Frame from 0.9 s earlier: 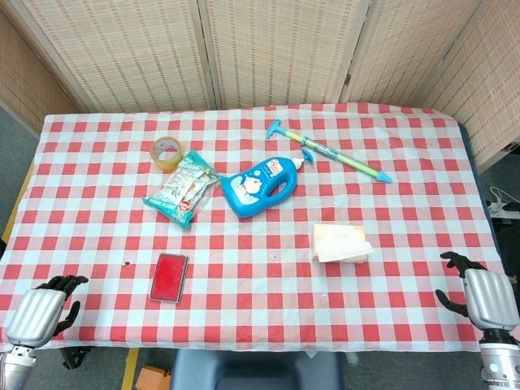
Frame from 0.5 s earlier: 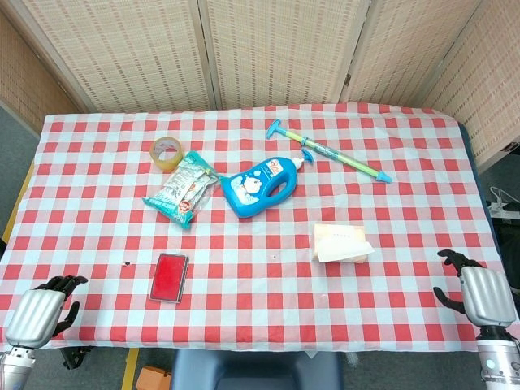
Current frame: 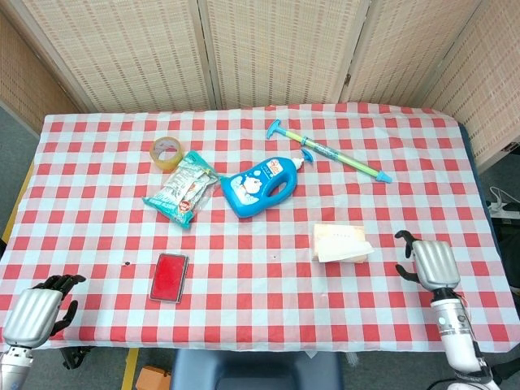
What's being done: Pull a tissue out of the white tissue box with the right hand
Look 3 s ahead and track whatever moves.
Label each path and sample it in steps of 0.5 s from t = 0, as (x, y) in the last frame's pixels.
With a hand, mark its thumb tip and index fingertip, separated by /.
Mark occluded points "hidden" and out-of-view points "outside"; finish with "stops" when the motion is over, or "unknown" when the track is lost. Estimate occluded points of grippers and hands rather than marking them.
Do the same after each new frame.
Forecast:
white tissue sheet: (343, 249) (343, 249) (337, 248) (370, 242) (410, 242) (441, 266) (446, 293)
white and peach tissue box: (340, 243) (340, 243) (340, 243) (346, 246) (349, 249) stops
right robot hand: (397, 266)/(396, 236) (373, 255)/(371, 233) (360, 245)/(356, 239) (400, 234)/(393, 231) (443, 229)/(433, 229) (472, 253)/(466, 246) (464, 265)/(465, 241)

